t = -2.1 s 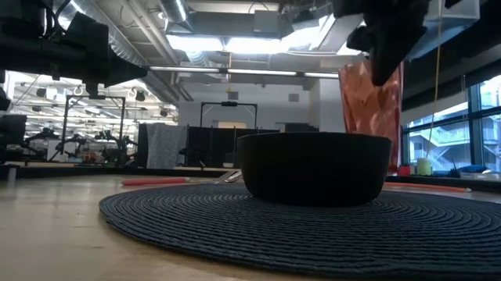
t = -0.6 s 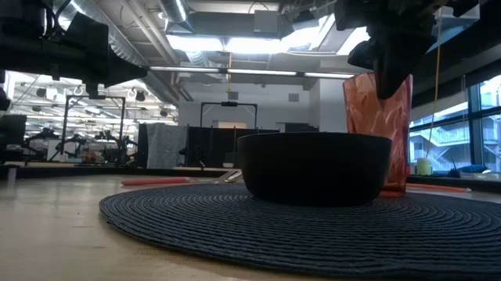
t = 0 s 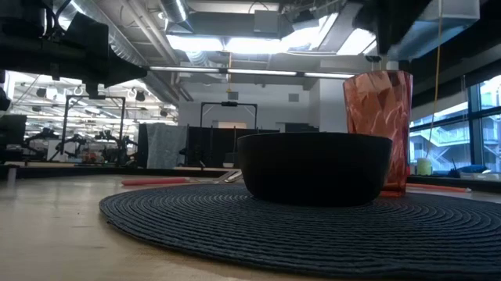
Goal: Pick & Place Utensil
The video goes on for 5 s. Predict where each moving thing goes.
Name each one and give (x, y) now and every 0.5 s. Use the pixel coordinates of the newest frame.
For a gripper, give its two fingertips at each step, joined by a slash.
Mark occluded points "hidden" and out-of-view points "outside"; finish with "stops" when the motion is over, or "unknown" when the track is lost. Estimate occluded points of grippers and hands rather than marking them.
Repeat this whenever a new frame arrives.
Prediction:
robot's right gripper: (394, 40)/(384, 49) outside/(359, 0) (378, 13)/(378, 13) (379, 49)/(379, 49) (373, 77)/(373, 77) (384, 128)/(384, 128) (386, 160)/(389, 160) (385, 163)/(395, 162) (384, 172)/(393, 172) (394, 193)/(401, 191) (397, 193)/(397, 193)

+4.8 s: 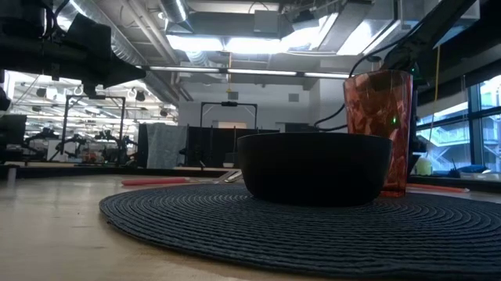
orange straw: (416, 187) hidden hidden hidden (354, 33) (362, 35) (361, 50) (357, 69) (356, 83) (355, 96) (354, 98)
robot's right gripper: (396, 193)/(399, 192) (391, 187)/(391, 187) (360, 137)/(360, 137) (340, 47)/(340, 47) (353, 17)/(353, 17) (365, 3)/(365, 3) (358, 35)/(358, 35) (352, 56)/(352, 56) (351, 54)/(350, 55) (352, 49)/(346, 58) outside

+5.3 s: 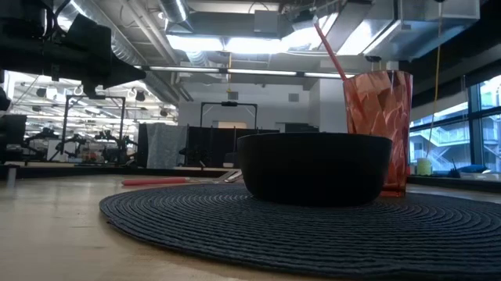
robot's left gripper: (145, 75)/(145, 75) (146, 76)/(146, 76) (146, 76)/(146, 75) (147, 75)/(147, 75) (150, 69)/(150, 69) (174, 90)/(174, 90) (200, 122)/(201, 122) (218, 160)/(220, 166) (209, 169)/(211, 173) (213, 174)/(215, 178) (209, 186)/(210, 190)
robot's right gripper: outside outside (428, 24)/(428, 25) (414, 48)/(414, 48) (406, 55)/(406, 55) (407, 45)/(406, 45) (408, 37)/(407, 38) (408, 39)/(407, 40) stops

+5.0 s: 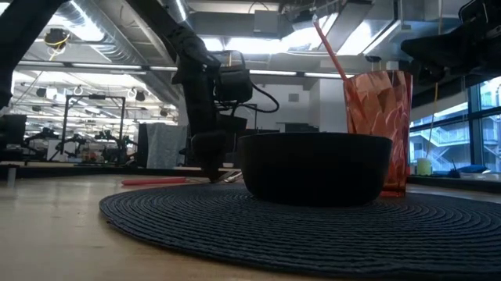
orange straw: (354, 98) (354, 98) (354, 98) (354, 98) (370, 86) stops
orange-handled spoon: (202, 180) (204, 180) (200, 170) (204, 144) (235, 90) (247, 84) (277, 106) (296, 120) (296, 123) (294, 152) (293, 162)
robot's left gripper: (209, 186)/(210, 190) (211, 187)/(211, 187) (212, 170)/(212, 170) (217, 146)/(217, 146) (245, 90)/(245, 90) (254, 69)/(254, 69) (288, 108)/(288, 109) (298, 119)/(297, 120) (295, 123)/(293, 125) (298, 119)/(288, 129) (258, 34)/(252, 40)

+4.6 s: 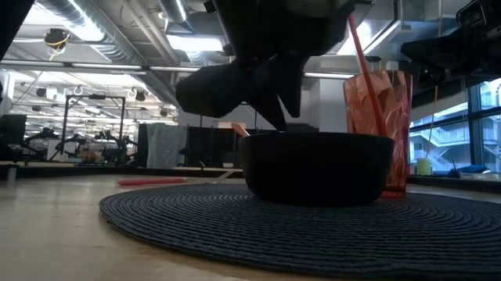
robot's left gripper: (295, 115)/(284, 126) (252, 16)/(249, 17) outside (167, 18)/(167, 18) (161, 53)/(161, 53) (148, 30)/(148, 30) (146, 46)/(146, 46) (145, 53)/(145, 53) (162, 55)/(162, 55) (198, 101)/(199, 101) (187, 144)/(190, 149)

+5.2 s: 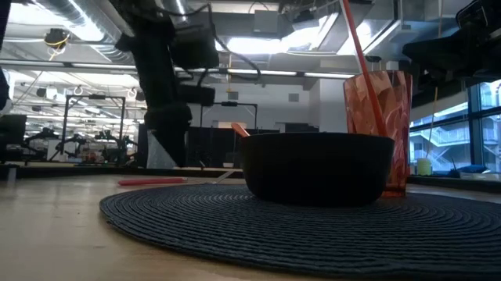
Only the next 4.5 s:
red-handled fork: (175, 180) (175, 180) (175, 180) (175, 180) (178, 167) (181, 151) (183, 135) (195, 80) (229, 55) (273, 76)
robot's left gripper: (184, 160)/(185, 166) (179, 176)/(180, 184) (177, 188)/(176, 192) (189, 188)/(189, 191) (185, 191)/(185, 192) (186, 178)/(185, 179) (201, 131)/(201, 131) (219, 83)/(219, 83) (247, 41)/(247, 41) (289, 80)/(289, 81)

